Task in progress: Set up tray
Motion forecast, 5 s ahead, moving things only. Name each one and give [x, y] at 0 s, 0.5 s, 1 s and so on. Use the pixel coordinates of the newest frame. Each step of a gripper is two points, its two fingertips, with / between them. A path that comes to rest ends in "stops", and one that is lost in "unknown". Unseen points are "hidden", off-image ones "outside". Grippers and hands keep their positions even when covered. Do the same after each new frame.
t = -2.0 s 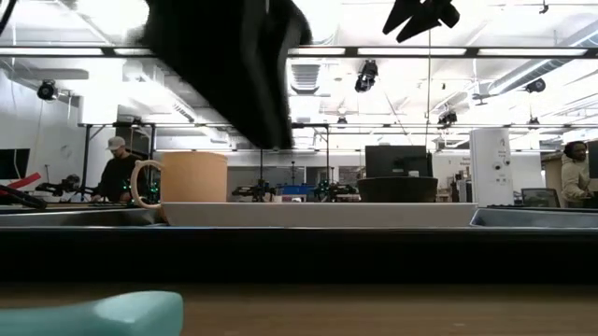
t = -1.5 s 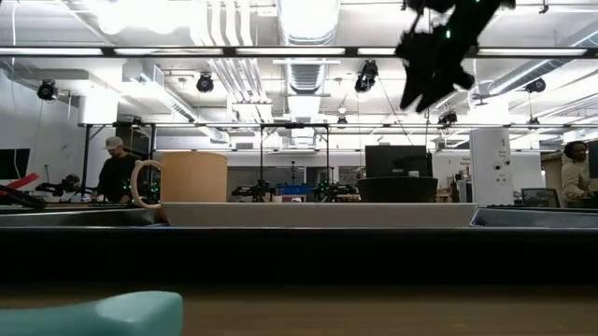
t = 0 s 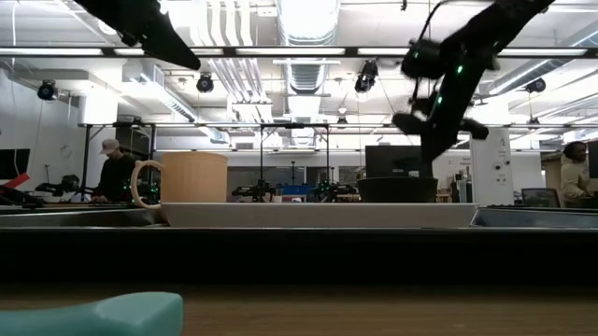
dark bowl: [397, 195] [397, 195] [399, 188] [402, 180] [404, 159] [388, 78] [345, 131] [329, 142] [313, 154] [309, 148] [306, 167]
robot's left gripper: [197, 67]/[198, 66] [197, 68]/[199, 67] [197, 72]/[199, 71] [198, 76]/[200, 75] stops
robot's right gripper: [424, 165]/[424, 165] [422, 159]/[429, 160] [414, 180]/[429, 180] [424, 187]/[426, 187] [428, 144]/[428, 144] [400, 90]/[400, 90] [357, 137]/[357, 137] [334, 162]/[334, 162] [330, 160]/[330, 160] [325, 156]/[325, 156] [323, 147]/[325, 150]

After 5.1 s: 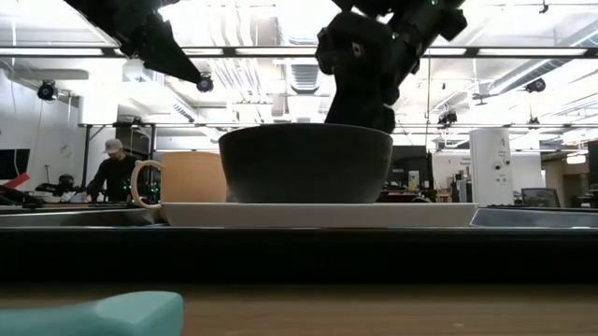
robot's right gripper: [323, 141]/[325, 145] [330, 118]/[335, 121] [323, 163]/[334, 169] [330, 198]/[342, 203] [325, 185]/[336, 192] [326, 211]/[337, 216] [321, 206]/[332, 212] [317, 206]/[328, 212] [317, 206]/[328, 212] [315, 206]/[325, 212] [321, 211]/[321, 211]

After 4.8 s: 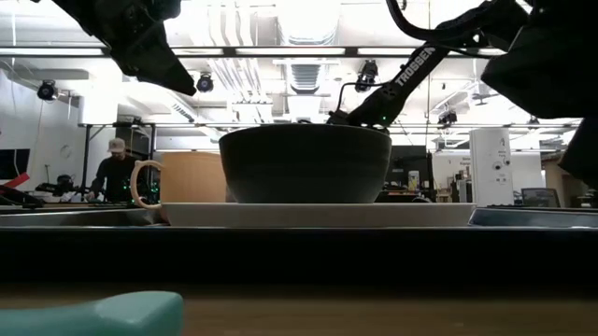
robot's left gripper: [192, 90]/[193, 86] [192, 91]/[192, 87] [189, 97]/[189, 93] [184, 107]/[184, 103] [186, 102]/[186, 98] [186, 103]/[186, 99] [186, 104]/[186, 100] [180, 109]/[179, 105] [179, 110]/[178, 106] stops
robot's right gripper: [321, 210]/[322, 211] [315, 186]/[315, 186] [340, 120]/[340, 120] [388, 69]/[388, 69] [372, 142]/[377, 145] [386, 164]/[404, 173] [384, 197]/[404, 205] [377, 209]/[395, 217] [384, 218]/[401, 223] [389, 223]/[397, 224] [382, 192]/[382, 192]

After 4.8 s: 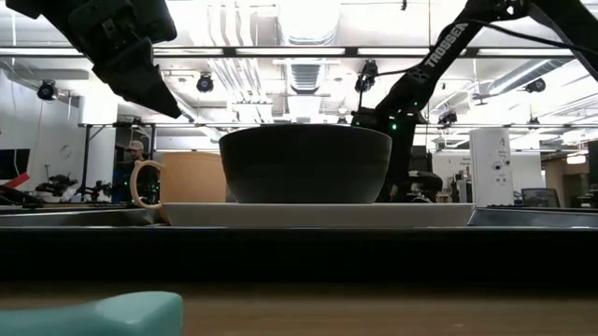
gray folded napkin: hidden hidden [423, 151] [448, 110] [481, 77] [520, 72] [543, 105] [541, 147] [533, 182] [530, 187] [529, 196]
robot's left gripper: [177, 112]/[176, 107] [176, 112]/[175, 108] [177, 112]/[175, 108] [176, 112]/[176, 107] [176, 113]/[176, 107] [175, 115]/[175, 109] [174, 118]/[174, 112] [174, 119]/[174, 113] [173, 131]/[173, 127] [180, 138]/[180, 134] [184, 132]/[184, 127]
robot's right gripper: [386, 218]/[386, 218] [385, 155]/[385, 155] [403, 100]/[403, 100] [430, 46]/[430, 46] outside outside outside [538, 44]/[538, 44] [501, 137]/[501, 137] [496, 145]/[497, 146] [497, 150]/[506, 161]

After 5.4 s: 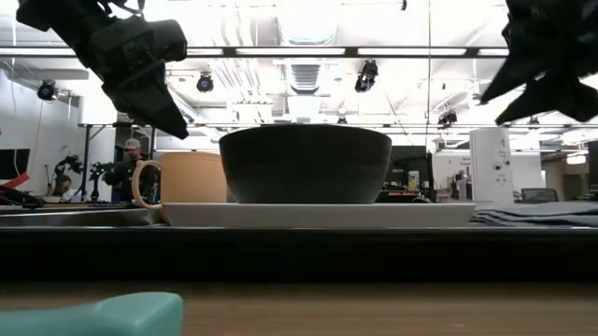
dark bowl: [306, 169] [306, 169] [306, 169] [302, 169] [286, 169] [272, 169] [262, 169] [252, 169] [247, 169] stops
gray folded napkin: [533, 216] [533, 216] [533, 216] [531, 216] [525, 215] [519, 215] [515, 215] [512, 215] [508, 213] stops
white plate: [319, 217] [319, 217] [319, 217] [315, 217] [296, 217] [279, 217] [267, 217] [256, 217] [251, 217] stops
peach mug: [184, 188] [184, 188] [184, 188] [184, 188] [184, 188] [183, 188] [177, 188] [171, 188] stops
robot's right gripper: [483, 105]/[494, 124] [469, 134]/[475, 147] [467, 188]/[467, 188] [461, 210]/[461, 210] [438, 203]/[438, 203] [483, 195]/[483, 195] [513, 209]/[513, 209] [513, 236]/[513, 236] [480, 223]/[480, 223] [457, 221]/[457, 221] [435, 214]/[435, 214]

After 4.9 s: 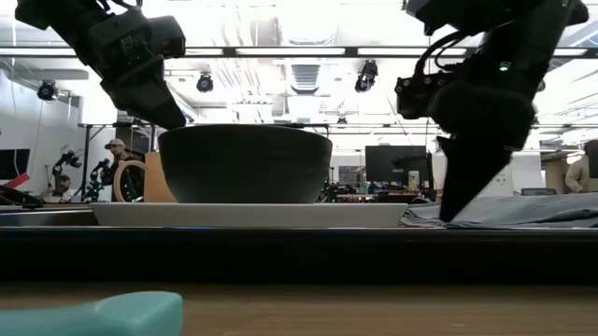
dark bowl: [245, 169] [245, 169] [245, 169] [242, 170] [221, 171] [208, 172] [207, 172] [207, 172] [207, 172] [205, 172] [201, 172]
gray folded napkin: [506, 213] [506, 213] [506, 213] [505, 213] [496, 211] [488, 209] stops
white plate: [249, 217] [249, 217] [249, 217] [247, 217] [223, 216] [208, 216] [207, 216] [207, 216] [207, 216] [205, 215] [199, 215]
peach mug: [166, 188] [166, 188] [166, 188] [165, 188] [153, 188] [145, 189] [145, 189] [145, 189] [145, 189] [143, 189] [138, 189]
black tray: [308, 245] [308, 245] [308, 245] [306, 245] [292, 244] [281, 243] [280, 243] [280, 243] [280, 243] [278, 242] [273, 242]
robot's right gripper: [445, 219]/[445, 219] [485, 181]/[485, 181] [530, 228]/[530, 228] [483, 228]/[483, 228] [447, 240]/[447, 240] [422, 216]/[421, 216] [400, 191]/[400, 191] [365, 187]/[375, 185] [366, 203]/[384, 203] [359, 233]/[382, 230] [365, 229]/[374, 226]

